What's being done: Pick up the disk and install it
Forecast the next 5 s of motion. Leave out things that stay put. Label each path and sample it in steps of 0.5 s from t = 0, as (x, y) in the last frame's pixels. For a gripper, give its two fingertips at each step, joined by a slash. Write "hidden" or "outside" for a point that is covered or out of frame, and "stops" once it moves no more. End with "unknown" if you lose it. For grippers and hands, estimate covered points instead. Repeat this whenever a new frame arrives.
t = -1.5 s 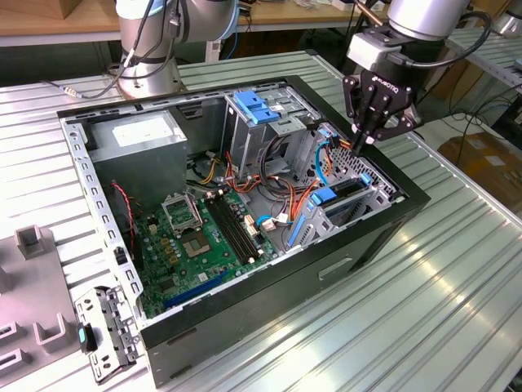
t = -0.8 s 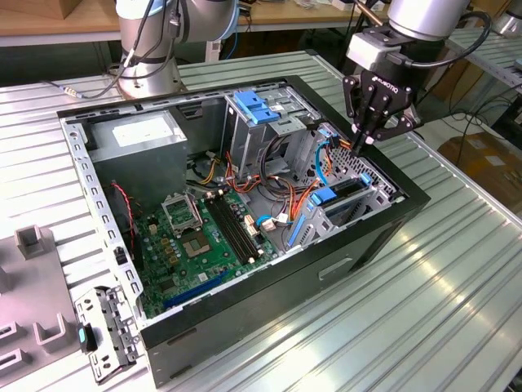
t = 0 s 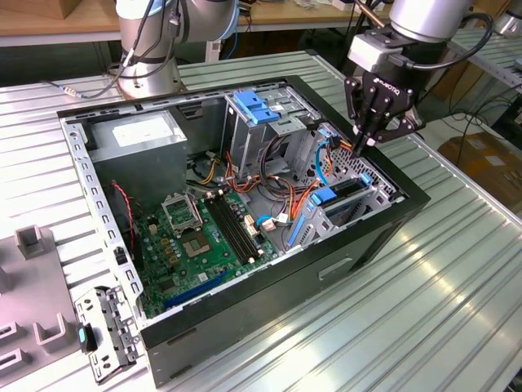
multicoloured SATA power cable: (329, 155) (329, 155) (329, 156) (329, 156) (329, 156) (329, 156) (329, 157) (329, 161) (329, 165) stops
gripper: (359, 148)/(362, 151) (358, 149)/(361, 152) (358, 150)/(361, 153) (358, 150)/(361, 153) (358, 150)/(361, 153) (357, 151)/(360, 154) (357, 153)/(360, 156) (352, 161)/(355, 164) (353, 172)/(356, 175) stops

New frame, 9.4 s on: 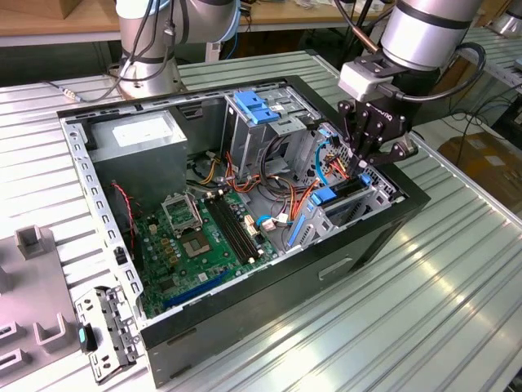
gripper: (353, 171)/(353, 171) (352, 171)/(353, 172) (352, 171)/(353, 172) (353, 166)/(353, 166) (352, 157)/(353, 157) (344, 142)/(344, 142) (342, 136)/(342, 136) (337, 131)/(337, 131) (336, 135)/(340, 137) (333, 138)/(340, 143) (337, 144)/(340, 146)

